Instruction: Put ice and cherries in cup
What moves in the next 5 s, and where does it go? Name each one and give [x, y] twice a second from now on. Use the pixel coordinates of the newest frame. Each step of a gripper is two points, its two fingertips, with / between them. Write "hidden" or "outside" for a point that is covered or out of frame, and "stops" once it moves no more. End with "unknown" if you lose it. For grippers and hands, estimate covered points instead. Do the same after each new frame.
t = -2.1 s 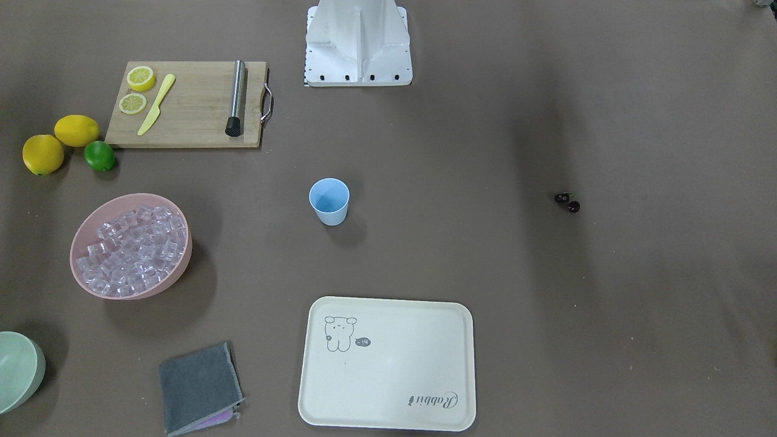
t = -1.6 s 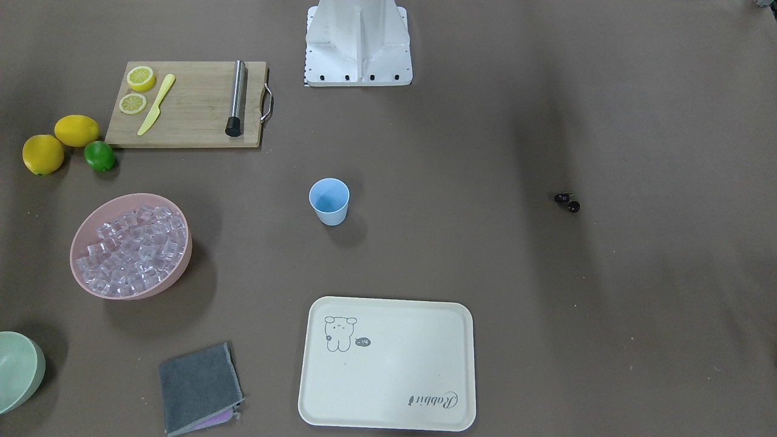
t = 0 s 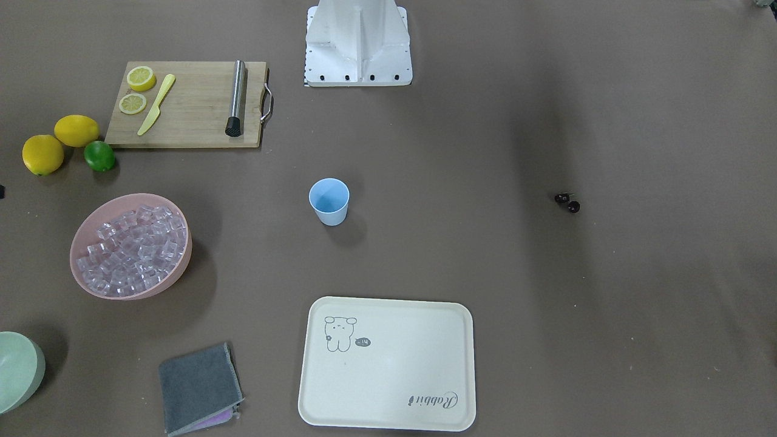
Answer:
clear ice cube: [140, 257] [140, 257] [140, 257] [140, 257] [140, 257] [140, 257] [140, 257] [140, 258] [142, 258] [143, 259] [185, 241]
robot's right gripper: [3, 196]/outside [100, 216]/[44, 234] [139, 224]/[86, 239] [156, 242]/[105, 257] [158, 257]/[110, 269] [160, 258]/[116, 270] [158, 257]/[119, 267] [159, 256]/[125, 265] [157, 259]/[130, 265] [153, 260]/[141, 263] [160, 243]/[147, 246]

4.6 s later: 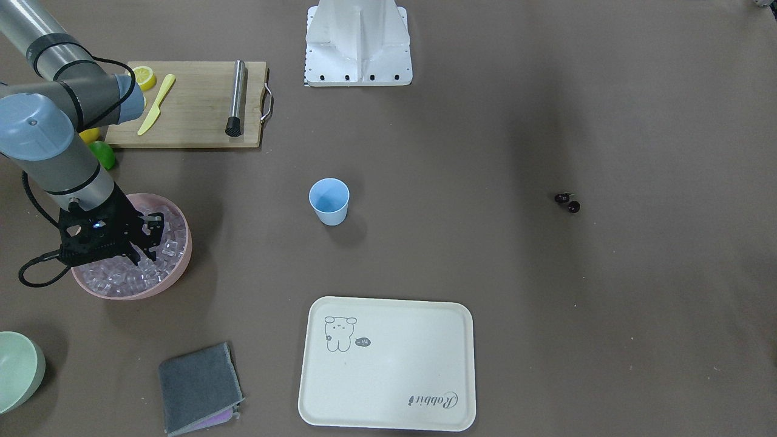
clear ice cube: [143, 259] [190, 239] [236, 220] [288, 200] [325, 189] [327, 197] [330, 205] [331, 211] stops
robot's right gripper: [153, 259]/[140, 263] [164, 240]/[151, 243] [247, 212]/[234, 215] [323, 188]/[310, 190] [330, 182]/[317, 183] [321, 176]/[276, 180] [243, 201]/[192, 208] [182, 215]/[129, 225] [167, 223]/[116, 233] [166, 233]/[121, 241] [179, 230]/[143, 235]

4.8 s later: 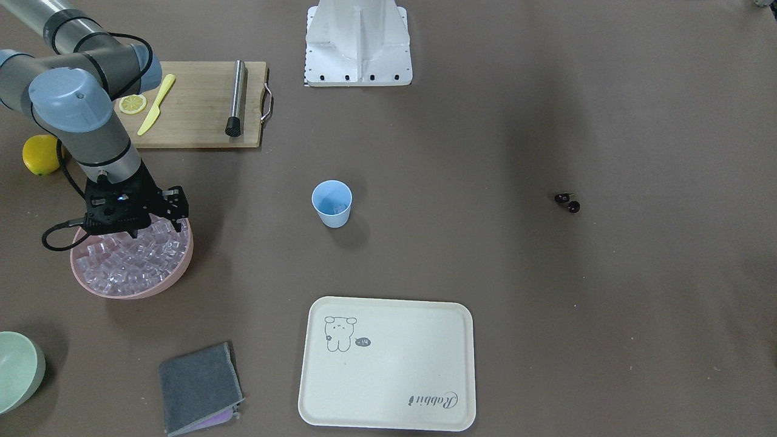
clear ice cube: [154, 228] [153, 228] [152, 228] [163, 225] [237, 204] [300, 187] [311, 193] [321, 200] [331, 206] stops
robot's right gripper: [178, 230]/[138, 236] [176, 231]/[149, 236] [170, 231]/[152, 233] [163, 230]/[145, 233] [221, 209]/[201, 211] [319, 188]/[301, 188] [337, 182]/[320, 182] [340, 180]/[306, 180] [290, 191]/[241, 193] [201, 216]/[150, 223] [165, 235]/[113, 242]

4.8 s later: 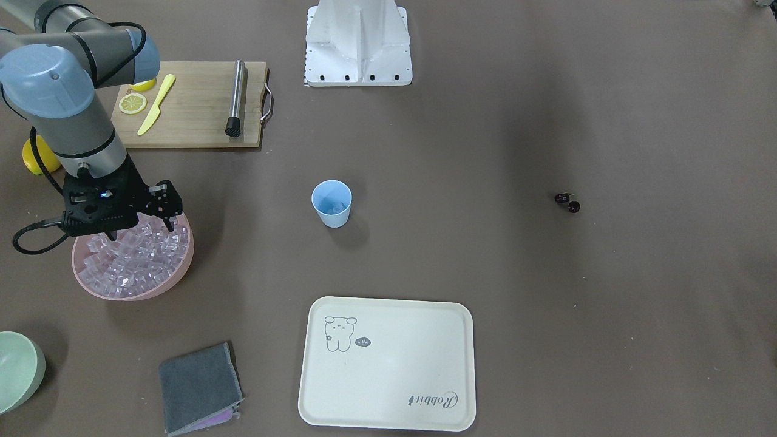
clear ice cube: [130, 269] [130, 269] [130, 269] hidden hidden hidden hidden [209, 211] [302, 181] [327, 183] [330, 196]
robot's right gripper: [171, 229]/[118, 237] [157, 244]/[107, 251] [152, 260]/[107, 267] [147, 270]/[108, 276] [142, 272]/[109, 277] [135, 274]/[119, 276] [138, 253]/[125, 256] [232, 207]/[220, 208] [325, 170]/[315, 171] [335, 171]/[324, 172] [341, 171]/[315, 172]

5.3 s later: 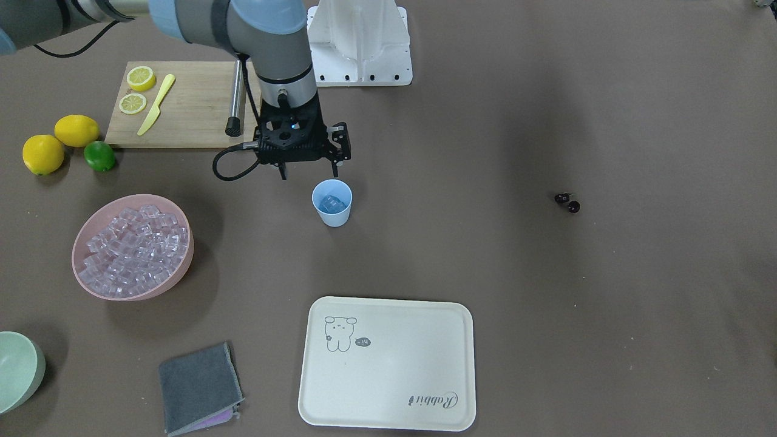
robot's left gripper: outside outside outside [689, 205]/[640, 198] [623, 215]/[577, 208] [597, 213]/[558, 204] [591, 214]/[556, 206] [577, 213]/[557, 208] stops
robot's right gripper: [331, 177]/[287, 180] [180, 212]/[122, 223] outside outside outside outside outside stops

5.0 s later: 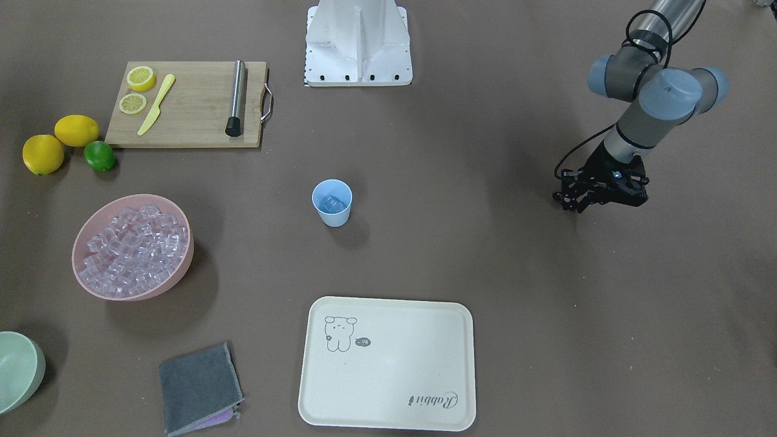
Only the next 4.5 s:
pair of dark cherries: [563, 200] [546, 197] [529, 195] [481, 188] [402, 178] [351, 173] [343, 184] [335, 195] [330, 203] [330, 203]
robot's left gripper: [577, 210]/[562, 207] [575, 210]/[564, 207] [563, 203]/[552, 201] [504, 196]/[492, 195] [408, 181]/[396, 182] [364, 172]/[352, 174] [351, 170]/[338, 172] [350, 169]/[330, 171] [364, 164]/[320, 167] [479, 169]/[430, 168]

